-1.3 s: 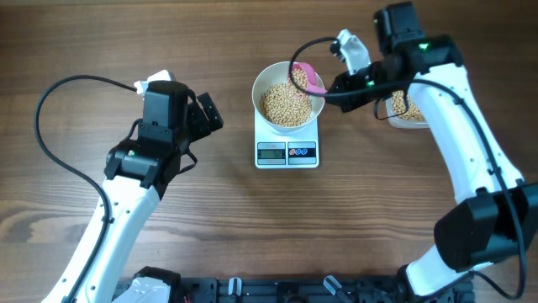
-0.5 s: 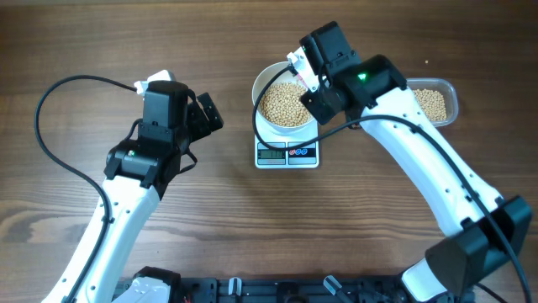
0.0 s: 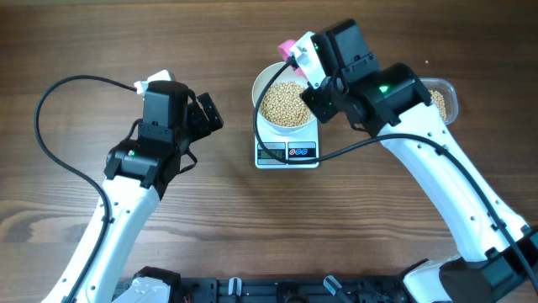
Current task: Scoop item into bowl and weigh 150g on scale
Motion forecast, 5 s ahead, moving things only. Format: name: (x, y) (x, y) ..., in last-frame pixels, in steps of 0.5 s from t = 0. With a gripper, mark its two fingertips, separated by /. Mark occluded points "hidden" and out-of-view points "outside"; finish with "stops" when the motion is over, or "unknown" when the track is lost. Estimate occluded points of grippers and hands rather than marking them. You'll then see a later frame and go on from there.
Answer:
pink plastic scoop: (294, 59) (344, 69) (393, 79) (442, 88) (445, 91) (441, 89) (429, 103) (423, 106) (413, 108) (417, 108) (420, 104)
right gripper: (310, 79)/(307, 83) (358, 86)/(354, 90) (405, 93)/(402, 97) (452, 100)/(449, 104) (453, 102)/(450, 105) (449, 100)/(445, 104) (436, 112)/(432, 115) (427, 117)/(424, 120) (415, 121)/(412, 124) (423, 122)/(421, 125) (431, 121)/(428, 125)

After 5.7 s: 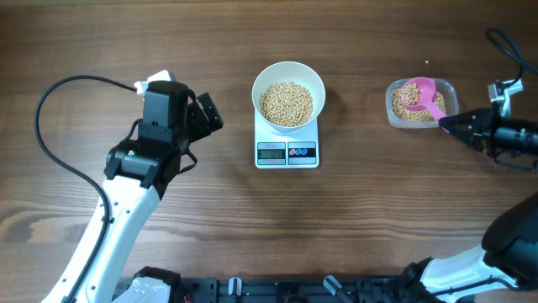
pink plastic scoop: (425, 97) (375, 89) (325, 82) (306, 69) (306, 61) (306, 58) (306, 56) (306, 55) (307, 61) (315, 67) (315, 74)
left gripper: (207, 94)/(194, 98) (207, 94)/(194, 98) (207, 94)/(194, 98) (207, 94)/(194, 98) (228, 107)/(222, 107) (251, 132)/(250, 129) (260, 155)/(260, 151) (257, 154)/(257, 150) stops
right gripper: (440, 120)/(439, 124) (395, 110)/(393, 114) (349, 99)/(347, 103) (332, 87)/(329, 91) (332, 80)/(330, 85) (332, 78)/(330, 82) (332, 76)/(330, 80) (332, 75)/(330, 79) (333, 80)/(331, 84) (339, 84)/(337, 89) (338, 89)/(336, 93)

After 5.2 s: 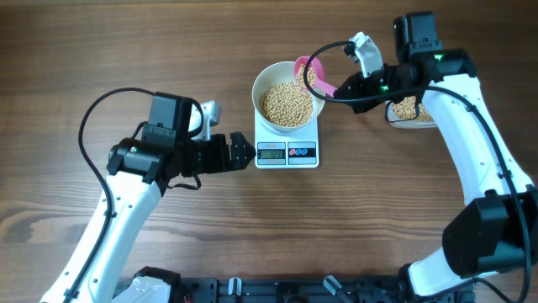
pink plastic scoop: (313, 77) (315, 80) (312, 80) (310, 79) (307, 79) (306, 78) stops

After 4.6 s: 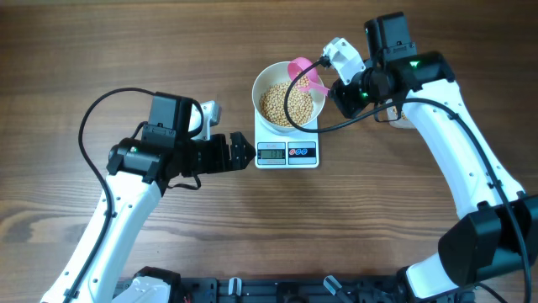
pink plastic scoop: (305, 75) (301, 78) (298, 77) (298, 73) (298, 68) (315, 56) (397, 37) (437, 77) (434, 88) (430, 100) (429, 91)
right gripper: (330, 90)/(328, 94) (325, 92)/(323, 96) (322, 92)/(320, 97) (324, 90)/(321, 94) (324, 87)/(322, 91) (340, 77)/(337, 81) (412, 60)/(408, 64) (448, 92)/(444, 95) (442, 101)/(439, 105) (433, 113)/(430, 116) (431, 105)/(427, 109)

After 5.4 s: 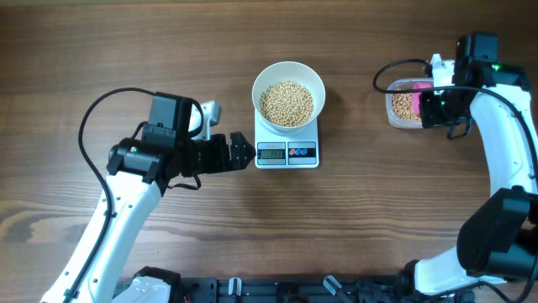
pink plastic scoop: (423, 100) (416, 104) (416, 104) (423, 104) (427, 90) (435, 89) (431, 102) (416, 105) (409, 107) (419, 93) (428, 78)
right gripper: (425, 112)/(422, 115) (418, 120)/(414, 123) (418, 118)/(414, 121) (429, 119)/(425, 123) (435, 108)/(432, 112) (443, 108)/(441, 112) (440, 119)/(437, 123) (423, 119)/(419, 122) (412, 121)/(409, 125) (426, 112)/(423, 116) (440, 103)/(437, 107)

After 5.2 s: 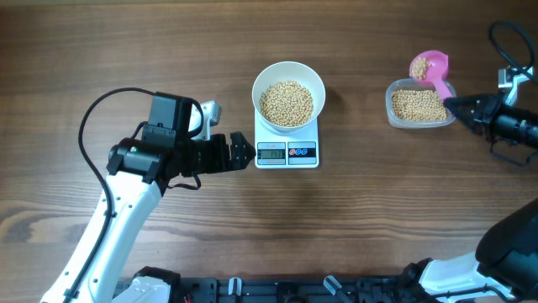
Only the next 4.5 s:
pink plastic scoop: (432, 72) (374, 46) (320, 58) (307, 76) (304, 85) (303, 83) (305, 81) stops
right gripper: (446, 99)/(443, 104) (393, 75)/(390, 80) (343, 82)/(340, 86) (330, 96)/(327, 100) stops

